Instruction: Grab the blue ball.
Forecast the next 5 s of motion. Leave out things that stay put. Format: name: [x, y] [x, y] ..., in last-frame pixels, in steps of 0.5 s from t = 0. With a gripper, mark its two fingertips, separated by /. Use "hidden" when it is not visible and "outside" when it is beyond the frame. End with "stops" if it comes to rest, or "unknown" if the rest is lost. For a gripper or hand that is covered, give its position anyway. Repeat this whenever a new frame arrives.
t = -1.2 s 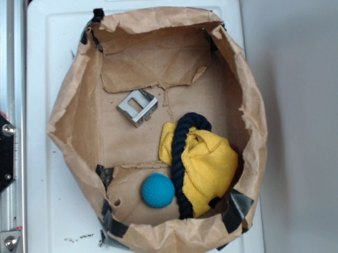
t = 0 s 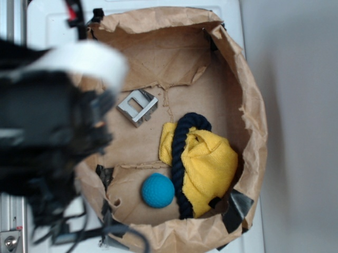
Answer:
black robot gripper: [50, 140]/[92, 142] [83, 143]/[125, 145] [116, 146]/[158, 148] [135, 148]/[178, 149] [142, 148]/[184, 149] [140, 148]/[183, 149] [136, 152]/[177, 153] [138, 174]/[177, 175] [140, 188]/[176, 189] [133, 174]/[169, 176] [128, 150]/[166, 153]

